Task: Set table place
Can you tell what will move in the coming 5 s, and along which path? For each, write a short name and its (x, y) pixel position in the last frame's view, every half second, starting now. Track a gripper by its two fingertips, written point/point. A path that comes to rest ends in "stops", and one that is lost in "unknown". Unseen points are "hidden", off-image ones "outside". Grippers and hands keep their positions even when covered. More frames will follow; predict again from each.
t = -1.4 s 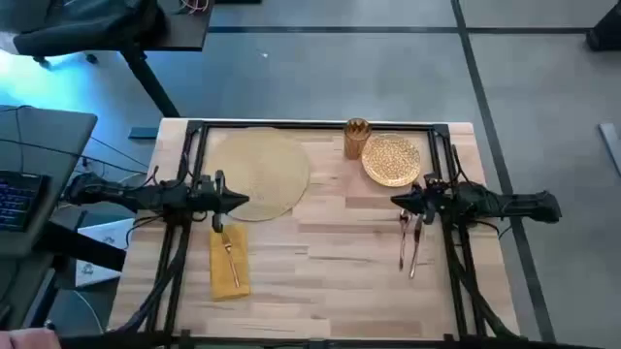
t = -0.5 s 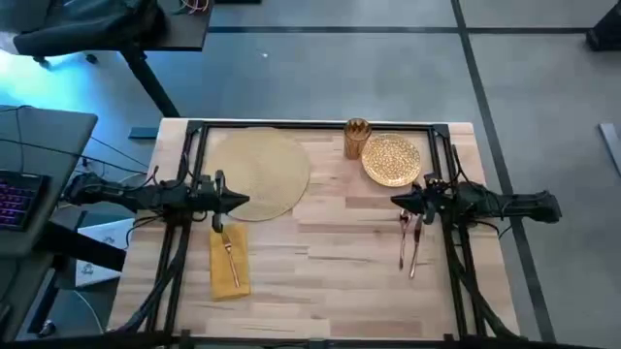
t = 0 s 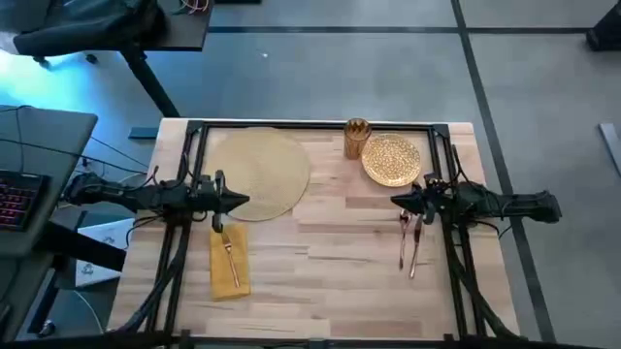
metal fork: (231, 260) (231, 260) (231, 260) (231, 260) (231, 260) (231, 260) (258, 244) (284, 227) (311, 205) (324, 186) (324, 178)
left gripper: (249, 200)/(249, 198) (241, 219)/(246, 217) (232, 238)/(243, 236) (223, 257)/(240, 255) (225, 255)/(236, 254) (227, 254)/(233, 253) (254, 239)/(259, 238) (281, 224)/(285, 222) (310, 201)/(312, 199) (323, 184)/(324, 181) (324, 177)/(325, 174)
right gripper: (391, 198)/(391, 201) (391, 198)/(391, 201) (391, 198)/(391, 201) (391, 198)/(391, 201) (391, 198)/(391, 201) (391, 198)/(391, 201) (391, 195)/(391, 198) (391, 192)/(391, 195) (395, 186)/(395, 188) (377, 183)/(377, 188) (345, 180)/(340, 191)

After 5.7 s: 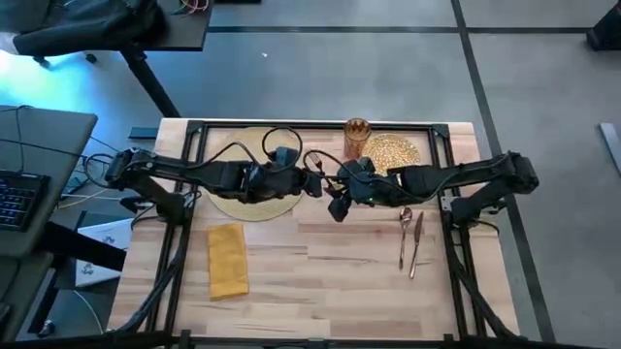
metal fork: (323, 179) (336, 193) (348, 207) (387, 230) (396, 238) (386, 236) stops
left gripper: (322, 177)/(323, 174) (319, 187)/(321, 178) (315, 197)/(319, 182) (315, 199)/(321, 187) (315, 200)/(321, 189) (315, 205)/(321, 194) (311, 210)/(318, 199) (299, 217)/(307, 206) (259, 247)/(270, 242) (220, 255)/(235, 256) (216, 240)/(229, 239)
right gripper: (329, 179)/(325, 191) (337, 190)/(334, 198) (344, 201)/(343, 205) (385, 227)/(385, 231) (395, 237)/(397, 240) (389, 238)/(384, 241) (390, 226)/(379, 233) (386, 207)/(376, 216) (384, 204)/(374, 214) (379, 201)/(371, 211) (379, 201)/(370, 211)

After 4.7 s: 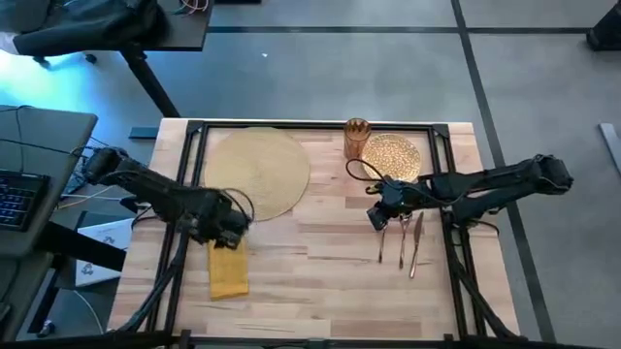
yellow cloth napkin: (228, 261) (228, 261) (229, 263) (230, 268) (230, 268) (230, 268) (232, 267) (245, 221) (267, 191) (281, 180) (282, 150)
left gripper: (213, 246)/(228, 247) (218, 237)/(229, 233) (220, 232)/(229, 227) (226, 232)/(232, 228) (221, 230)/(227, 230) (218, 235)/(224, 234) (224, 232)/(229, 230) (243, 188)/(245, 186) (266, 154)/(267, 151) (281, 122)/(282, 119) (277, 85)/(275, 82)
right gripper: (379, 201)/(371, 211) (379, 201)/(370, 211) (378, 201)/(370, 211) (378, 201)/(370, 211) (378, 200)/(369, 210) (378, 200)/(369, 211) (378, 201)/(369, 211) (364, 200)/(359, 206) (354, 199)/(352, 203) (351, 194)/(349, 197) (349, 181)/(348, 187)

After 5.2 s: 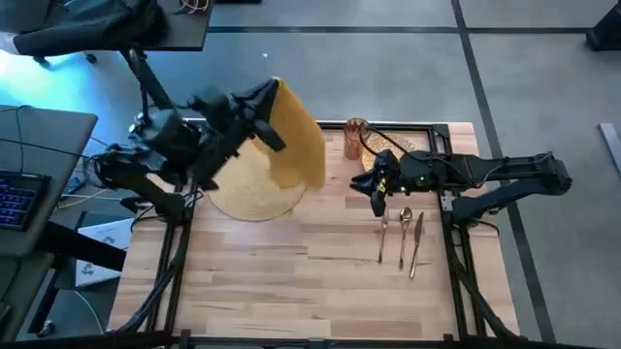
yellow cloth napkin: (290, 139) (300, 138) (295, 168) (297, 173) (297, 172) (293, 174) (293, 169) (293, 184) (293, 214) (280, 226) (284, 194)
left gripper: (278, 82)/(276, 80) (288, 77)/(284, 74) (300, 91)/(296, 88) (298, 105)/(294, 102) (293, 111)/(290, 108) (292, 111)/(288, 109) (291, 111)/(287, 109) (281, 123)/(277, 120) (264, 143)/(260, 139) (260, 152)/(257, 148) (277, 137)/(273, 134)
right gripper: (351, 178)/(350, 186) (342, 171)/(336, 188) (316, 182)/(310, 204) (303, 178)/(296, 199) (297, 175)/(292, 195) (293, 179)/(288, 201) (296, 168)/(289, 186) (314, 188)/(309, 199) (340, 235)/(340, 241) (333, 227)/(335, 230) (317, 215)/(316, 223)

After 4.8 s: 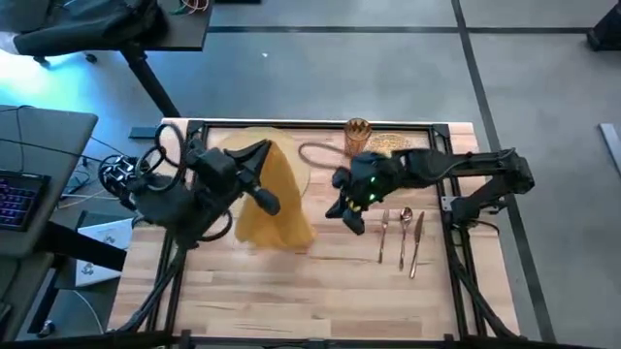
yellow cloth napkin: (276, 205) (297, 178) (283, 205) (274, 226) (282, 225) (282, 225) (279, 226) (288, 242) (305, 268) (302, 261) (296, 240)
left gripper: (272, 142)/(268, 140) (285, 128)/(281, 125) (274, 146)/(271, 143) (269, 163)/(267, 159) (283, 171)/(281, 167) (283, 176)/(281, 173) (272, 178)/(270, 174) (252, 214)/(252, 211) (238, 233)/(241, 230) (247, 182)/(249, 179) (246, 184)/(249, 181)
right gripper: (325, 214)/(326, 217) (306, 217)/(301, 233) (316, 193)/(312, 207) (323, 185)/(319, 197) (318, 231)/(314, 245) (308, 256)/(306, 268) (309, 247)/(308, 254) (333, 262)/(334, 266) (367, 255)/(369, 259) (361, 196)/(362, 200) (351, 192)/(353, 194)

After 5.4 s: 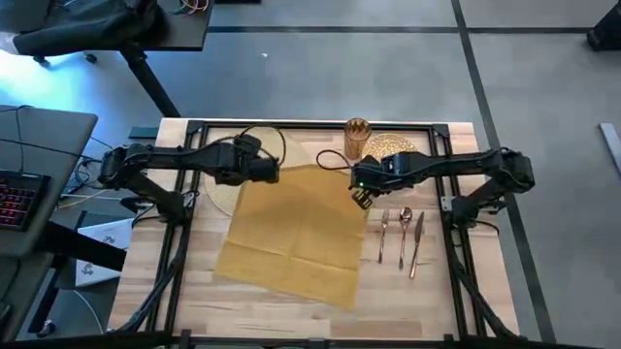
yellow cloth napkin: (296, 237) (299, 239) (298, 240) (301, 246) (306, 254) (304, 256) (294, 255) (291, 257) (290, 260) stops
left gripper: (244, 181)/(248, 179) (253, 187)/(266, 183) (254, 251)/(267, 250) (261, 267)/(266, 265) (259, 253)/(263, 251) (259, 277)/(263, 275) (250, 261)/(254, 259) (242, 267)/(246, 265) (236, 281)/(240, 279) (230, 295)/(234, 293) (240, 284)/(244, 282)
right gripper: (349, 186)/(351, 189) (352, 194)/(354, 197) (355, 202)/(357, 205) (364, 224)/(366, 227) (372, 261)/(374, 264) (371, 270)/(373, 273) (360, 288)/(362, 291) (362, 290)/(364, 293) (368, 288)/(370, 291) (374, 286)/(376, 289) (365, 273)/(367, 276)

